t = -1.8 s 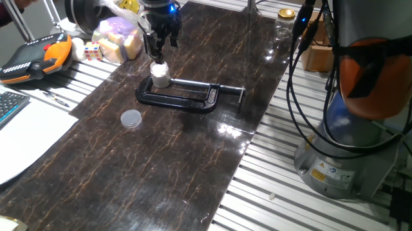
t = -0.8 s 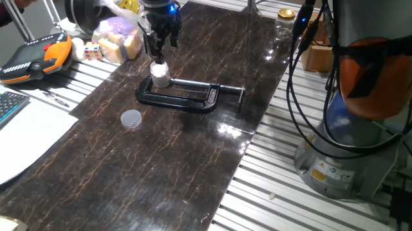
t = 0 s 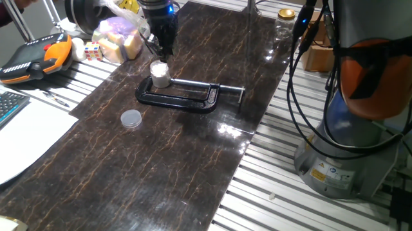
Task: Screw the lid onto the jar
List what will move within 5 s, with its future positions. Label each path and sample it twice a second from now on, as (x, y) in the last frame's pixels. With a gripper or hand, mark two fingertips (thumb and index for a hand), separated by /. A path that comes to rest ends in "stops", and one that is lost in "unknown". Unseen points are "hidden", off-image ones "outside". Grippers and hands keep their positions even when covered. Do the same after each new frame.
human hand: outside outside (31, 5)/(36, 2) (29, 11)/(34, 7) (27, 15)/(32, 10) (26, 17)/(31, 11) (26, 18)/(31, 12) (27, 19)/(32, 12) (34, 11)/(40, 7) (37, 9)/(43, 5) (36, 9)/(43, 5)
gripper: (166, 60)/(171, 54) (166, 61)/(166, 61) (159, 71)/(159, 71) (152, 81)/(152, 81) (145, 90)/(145, 90) (142, 94)/(142, 94) (141, 100)/(141, 100) (141, 101)/(141, 101) (141, 101)/(141, 101) (141, 101)/(141, 101) (139, 104)/(139, 104)

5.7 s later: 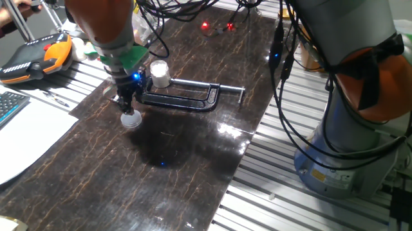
round translucent gray lid: (131, 119) (131, 119) (131, 119) (131, 119) (131, 119) (131, 119) (131, 119) (131, 117) (133, 108) (138, 94) (144, 82)
human hand: (35, 10)/(41, 6) (34, 11)/(41, 10) (34, 11)/(41, 13) (33, 12)/(41, 15) (33, 13)/(41, 16) (33, 13)/(41, 16) (33, 13)/(41, 16) (33, 12)/(41, 14) (33, 8)/(41, 9) (32, 5)/(39, 3) (29, 4)/(37, 1)
gripper: (130, 111)/(139, 101) (127, 117)/(137, 106) (123, 122)/(137, 107) (121, 124)/(137, 106) (121, 126)/(137, 108) (121, 126)/(137, 109) (123, 126)/(136, 112) (124, 124)/(135, 111) (125, 115)/(136, 102) (131, 95)/(142, 82) (139, 85)/(150, 72)

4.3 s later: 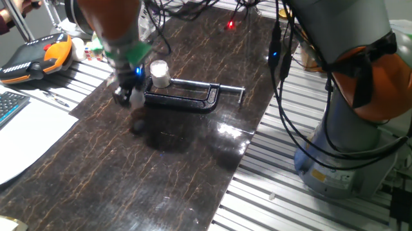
round translucent gray lid: (135, 99) (142, 87) (146, 78) (144, 85) (139, 89) (143, 82) (145, 78) (146, 73) (150, 64) (155, 60) (157, 61)
human hand: (33, 6)/(41, 3) (31, 4)/(38, 2) (28, 4)/(34, 1) (25, 6)/(31, 2) (24, 7)/(30, 3) (26, 5)/(32, 2) (25, 8)/(31, 5) (25, 7)/(32, 4) (29, 5)/(36, 1) (32, 4)/(38, 1) (33, 5)/(40, 2)
gripper: (128, 106)/(139, 92) (136, 88)/(147, 75) (139, 84)/(151, 72) (136, 90)/(147, 76) (130, 97)/(141, 82) (134, 89)/(146, 75) (138, 85)/(149, 72) (138, 85)/(150, 72) (142, 71)/(153, 59) (151, 66)/(161, 55) (152, 66)/(161, 55)

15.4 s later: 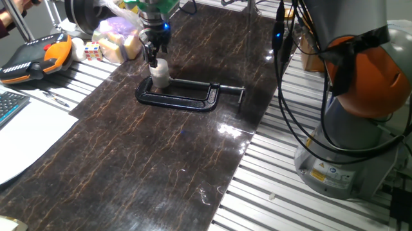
gripper: (154, 66)/(165, 52) (153, 66)/(165, 52) (154, 67)/(163, 53) (157, 67)/(161, 56) (156, 68)/(162, 52) (156, 68)/(161, 52) (157, 69)/(161, 53) (157, 72)/(161, 57) (156, 74)/(161, 59) stops

